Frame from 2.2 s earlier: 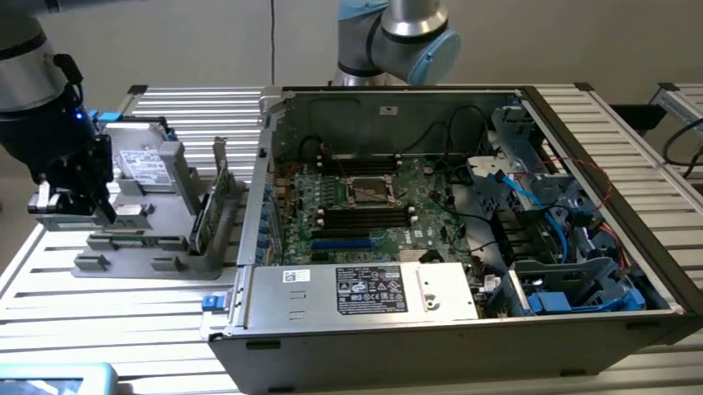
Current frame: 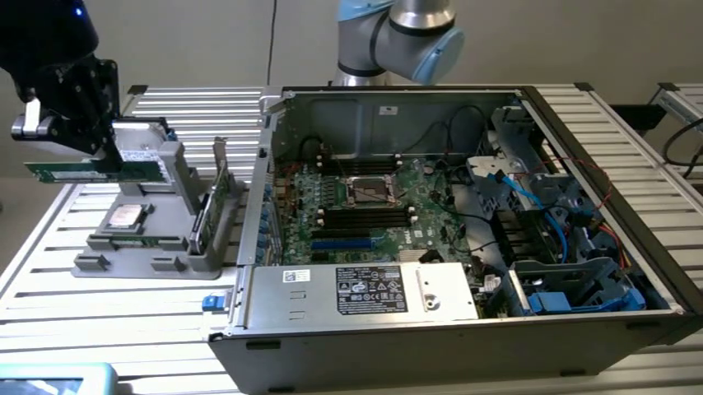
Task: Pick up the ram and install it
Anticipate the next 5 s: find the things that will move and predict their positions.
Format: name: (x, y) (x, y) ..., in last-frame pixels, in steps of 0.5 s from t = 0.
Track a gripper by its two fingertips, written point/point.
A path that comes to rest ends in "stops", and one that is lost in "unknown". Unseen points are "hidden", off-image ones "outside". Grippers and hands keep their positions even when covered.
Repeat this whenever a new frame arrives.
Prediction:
green RAM stick: (96, 172) (115, 168) (134, 164) (153, 159) (173, 156) (197, 156) (220, 155) (243, 154) (266, 153) (289, 149) (308, 145)
gripper: (113, 169)/(112, 170) (125, 156)/(124, 158) (148, 155)/(147, 156) (170, 154)/(170, 156) (193, 153)/(193, 155) (216, 153)/(216, 154) (239, 152)/(238, 154) (262, 151)/(262, 153) (285, 149)/(285, 151) (307, 146)/(307, 148) (328, 142)/(328, 144)

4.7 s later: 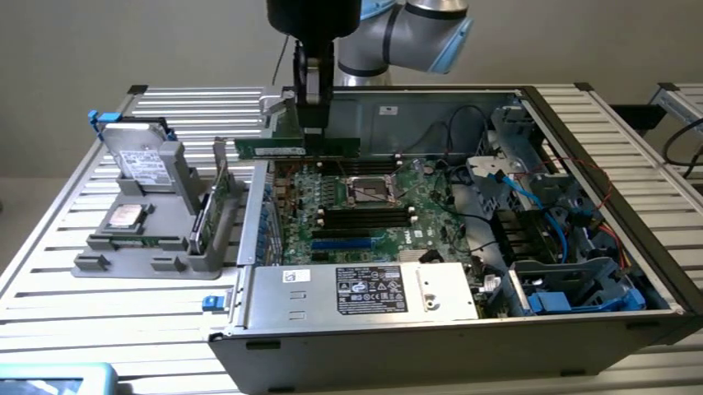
green RAM stick: (298, 148) (316, 143) (331, 139) (344, 136) (356, 132) (364, 129) (368, 127) stops
gripper: (316, 145)/(316, 146) (335, 140)/(335, 142) (349, 134)/(350, 136) (361, 130)/(362, 131) (372, 128)/(372, 129) (382, 126)/(382, 128) (383, 121)/(383, 123) stops

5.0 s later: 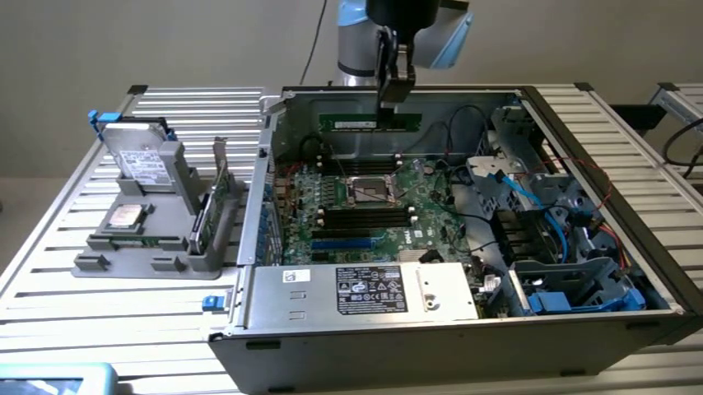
green RAM stick: (370, 123) (370, 126) (369, 129) (369, 133) (369, 137) (368, 141) (368, 145) (369, 148) (369, 152) (369, 155) (369, 159)
gripper: (383, 119)/(383, 120) (382, 121)/(383, 122) (382, 125)/(382, 126) (382, 129)/(382, 130) (381, 133)/(381, 134) (380, 137)/(381, 138) (380, 142)/(381, 143) (380, 146)/(381, 147) (381, 149)/(381, 150) (381, 153)/(381, 154) (381, 157)/(381, 158)

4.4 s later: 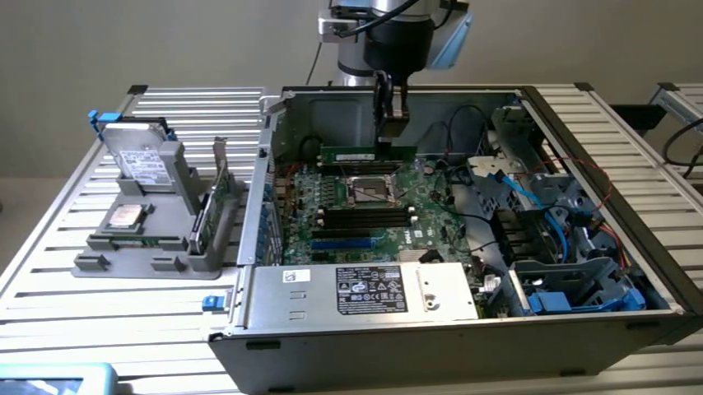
green RAM stick: (369, 155) (369, 158) (370, 162) (370, 166) (370, 169) (370, 169) (371, 174) (371, 177) (371, 181) (371, 184) (371, 187)
gripper: (381, 152)/(381, 153) (381, 156)/(381, 157) (382, 161)/(382, 163) (382, 166)/(382, 168) (382, 167)/(382, 168) (382, 167)/(382, 168) (382, 170)/(382, 171) (383, 175)/(383, 176) (383, 179)/(383, 180) stops

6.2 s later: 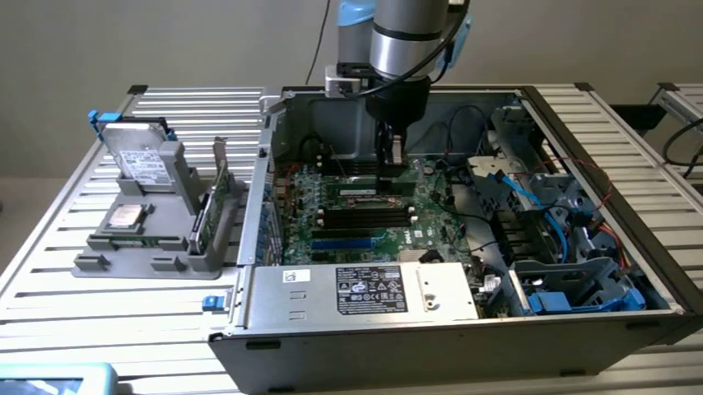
green RAM stick: (371, 191) (371, 193) (370, 195) (370, 198) (370, 201) (369, 203) stops
gripper: (381, 188)/(382, 189) (381, 190)/(381, 191) (381, 192)/(381, 194) (380, 196)/(381, 197) (380, 198)/(380, 199) (380, 200)/(380, 201) (380, 202)/(380, 203) stops

